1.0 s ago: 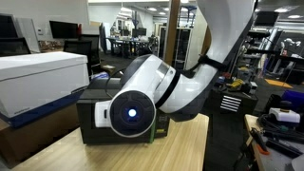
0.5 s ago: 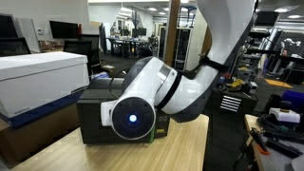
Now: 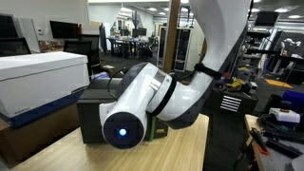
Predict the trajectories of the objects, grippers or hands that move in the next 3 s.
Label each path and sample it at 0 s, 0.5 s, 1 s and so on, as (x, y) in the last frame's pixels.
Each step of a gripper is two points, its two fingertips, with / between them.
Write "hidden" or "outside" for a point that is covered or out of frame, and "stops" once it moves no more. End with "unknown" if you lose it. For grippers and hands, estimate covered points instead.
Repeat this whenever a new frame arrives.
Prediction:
gripper: (134, 102)/(134, 102) (134, 101)/(134, 101) (135, 102)/(135, 102) (135, 109)/(135, 109) (142, 117)/(148, 120) (146, 126)/(162, 133) (146, 129)/(165, 136)

